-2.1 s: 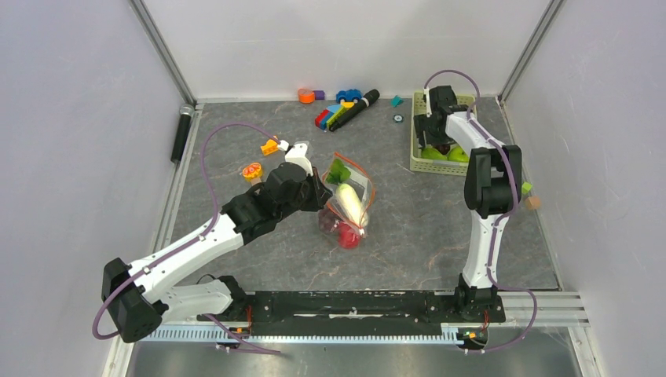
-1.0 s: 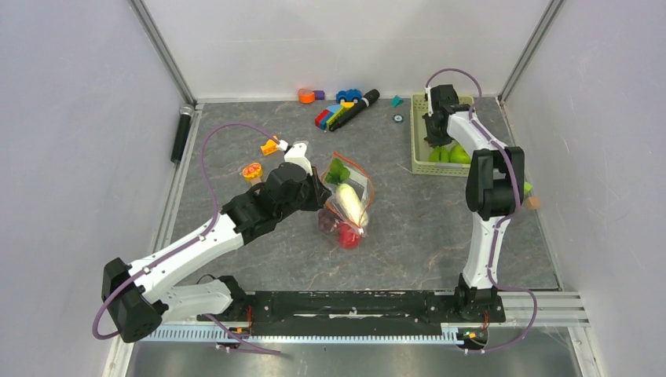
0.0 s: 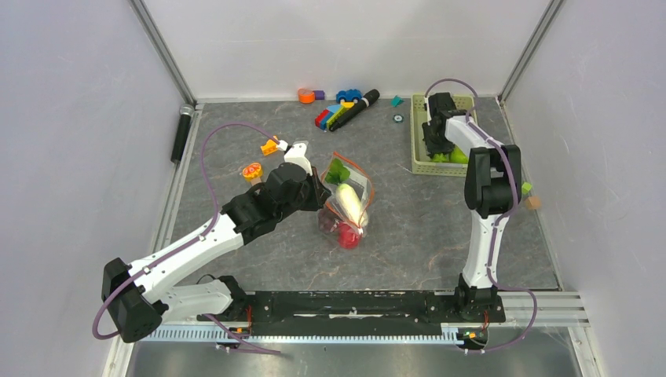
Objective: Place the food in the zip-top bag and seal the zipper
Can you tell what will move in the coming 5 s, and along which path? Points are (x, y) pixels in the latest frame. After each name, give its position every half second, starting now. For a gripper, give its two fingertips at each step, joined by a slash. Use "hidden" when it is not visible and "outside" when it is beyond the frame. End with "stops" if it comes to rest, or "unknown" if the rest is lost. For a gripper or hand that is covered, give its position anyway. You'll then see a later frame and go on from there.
green star fruit: (440, 154) (431, 148) (422, 143) (358, 174) (343, 193) (346, 203) (343, 202) (342, 203) (335, 207) stops
right gripper: (431, 155)/(447, 153) (422, 145)/(435, 151) (412, 136)/(423, 148) (352, 161)/(353, 176) (337, 180)/(338, 195) (333, 187)/(340, 203) (336, 177)/(345, 198) (389, 154)/(403, 161) (414, 142)/(431, 148) (420, 139)/(436, 147) (419, 140)/(434, 148)

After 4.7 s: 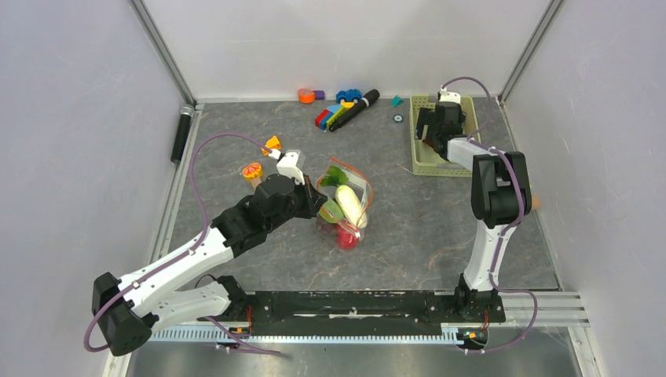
dark purple fig: (433, 141) hidden hidden (425, 109) (382, 133) (350, 164) (337, 188) (343, 198) (349, 208) stops
right gripper: (419, 139)/(435, 148) (419, 142)/(433, 149) (422, 138)/(433, 146) (423, 112)/(430, 127) (384, 124)/(381, 141) (350, 154)/(350, 172) (341, 172)/(345, 188) (366, 162)/(375, 171) (391, 153)/(405, 154) (421, 147)/(438, 146) (440, 148)/(460, 146)

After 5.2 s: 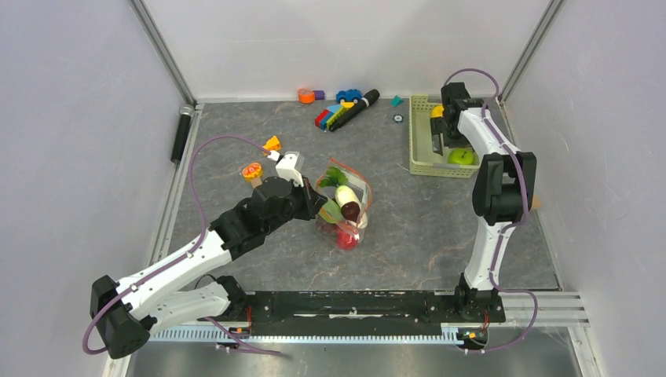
green apple: (461, 157) (461, 157) (461, 157) (435, 146) (381, 146) (345, 174) (338, 183) (334, 192) (331, 196) stops
right gripper: (437, 154)/(459, 150) (441, 157)/(468, 155) (445, 156)/(473, 155) (426, 140)/(443, 149) (380, 133)/(380, 160) (346, 158)/(344, 188) (335, 173)/(341, 197) (330, 182)/(343, 201) (342, 174)/(358, 191) (380, 148)/(395, 160) (416, 134)/(432, 135)

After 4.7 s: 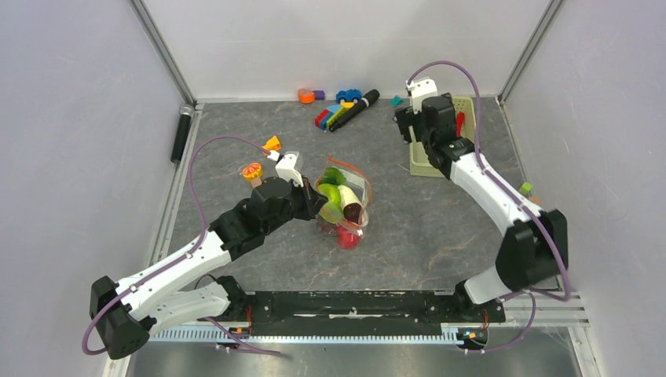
round yellow fruit: hidden (441, 117) hidden hidden (450, 107) (430, 108) (370, 141) (368, 148) (367, 156) (365, 163) (363, 171)
right gripper: (406, 141)/(420, 141) (425, 127)/(443, 129) (426, 125)/(445, 129) (428, 127)/(444, 132) (441, 107)/(443, 128) (432, 105)/(425, 133) (385, 134)/(372, 155) (392, 135)/(383, 153) (399, 136)/(394, 150) (405, 137)/(405, 148) (412, 138)/(416, 146)

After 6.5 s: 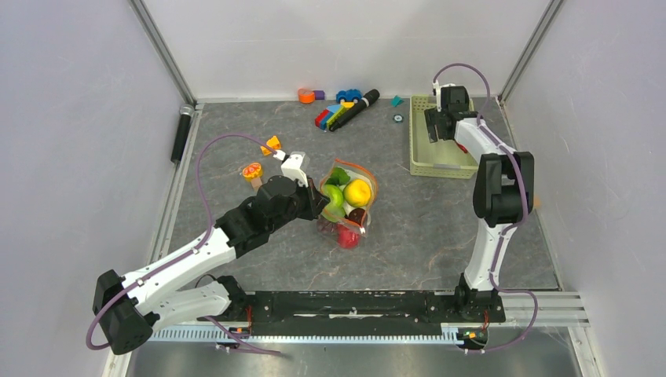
red chili pepper: (459, 132) (459, 132) (459, 132) (459, 132) (459, 132) (459, 132) (460, 131) (454, 134) (447, 111) (399, 110) (358, 174)
right gripper: (432, 141)/(448, 140) (437, 144)/(452, 142) (441, 146)/(454, 144) (442, 146)/(455, 144) (444, 145)/(457, 143) (446, 146)/(459, 144) (453, 144)/(463, 142) (450, 145)/(458, 142) (444, 126)/(449, 131) (403, 128)/(406, 136) (380, 180)/(379, 187)

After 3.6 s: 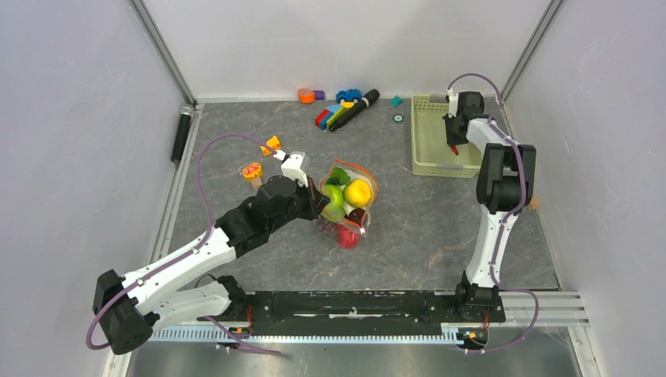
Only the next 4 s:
clear zip-top bag with orange zipper: (347, 204) (347, 204) (347, 204) (345, 204) (336, 205) (305, 204) (298, 209) (309, 214) (315, 211)
green star fruit: (333, 211) (333, 211) (333, 211) (331, 211) (322, 208) (293, 208) (282, 214) (294, 218) (304, 220)
dark purple fig: (356, 217) (356, 217) (356, 217) (354, 217) (345, 218) (315, 215) (304, 222) (315, 229) (323, 229)
green apple: (332, 197) (332, 197) (332, 197) (330, 196) (322, 192) (296, 193) hidden (304, 208) (311, 213)
round yellow fruit: (358, 193) (358, 193) (358, 193) (357, 193) (351, 195) (322, 190) (308, 196) (322, 208) (332, 207)
red chili pepper: (453, 135) (445, 102) (381, 113) (352, 179) (335, 157) (311, 192) (309, 200) (318, 197) (325, 199)
white radish with green leaves: (349, 198) (349, 198) (349, 198) (348, 198) (342, 198) (312, 195) (300, 199) (312, 204) hidden
round red fruit: (348, 237) (348, 237) (348, 237) (346, 237) (334, 237) (303, 233) (284, 237) (284, 239) (289, 233)
purple grapes: (327, 225) (327, 225) (327, 225) (325, 225) (317, 222) (286, 221) hidden hidden hidden
left gripper: (330, 199)/(328, 203) (330, 199)/(328, 203) (330, 199)/(328, 203) (328, 198)/(326, 202) (315, 190)/(313, 194) (291, 194)/(289, 198) (291, 198)/(288, 202) (308, 198)/(306, 202) (320, 197)/(318, 201)
right gripper: (450, 145)/(457, 143) (441, 119)/(447, 127) (388, 132)/(390, 139) (375, 184)/(374, 191) (356, 171)/(355, 179) (335, 200)/(333, 208) (324, 203)/(326, 209) (316, 198)/(324, 200) (321, 195)/(330, 194)

